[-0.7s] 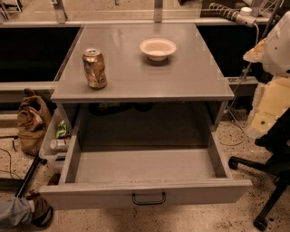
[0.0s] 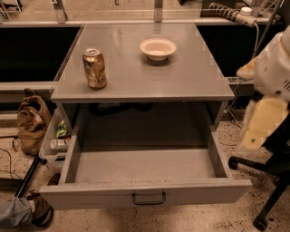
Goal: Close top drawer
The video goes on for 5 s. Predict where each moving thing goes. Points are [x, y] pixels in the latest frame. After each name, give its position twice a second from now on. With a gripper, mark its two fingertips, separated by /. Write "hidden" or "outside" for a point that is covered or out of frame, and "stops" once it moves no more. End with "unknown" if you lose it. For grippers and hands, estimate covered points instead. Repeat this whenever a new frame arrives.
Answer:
robot gripper with yellow fingers: [237, 73]/[245, 149] [216, 113]/[222, 187] [207, 132]/[211, 206] [203, 142]/[207, 216] [199, 152]/[203, 226] [194, 164]/[200, 230] [194, 172]/[202, 230] [194, 177]/[203, 230] [192, 184]/[202, 230] [189, 188]/[199, 230] [185, 191]/[195, 230]

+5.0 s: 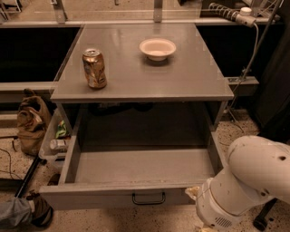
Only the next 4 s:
gray drawer with black handle: [145, 155] [145, 152] [145, 146] [144, 138] [144, 130] [143, 123] [143, 120] [143, 118] [143, 113]
robot gripper with yellow fingers: [185, 191]/[195, 230] [183, 187]/[194, 230] [182, 177]/[191, 227] [181, 163]/[188, 221] [174, 152]/[179, 203] [168, 139]/[172, 191] [170, 135]/[173, 185] [176, 132]/[179, 178] [184, 126]/[184, 165]

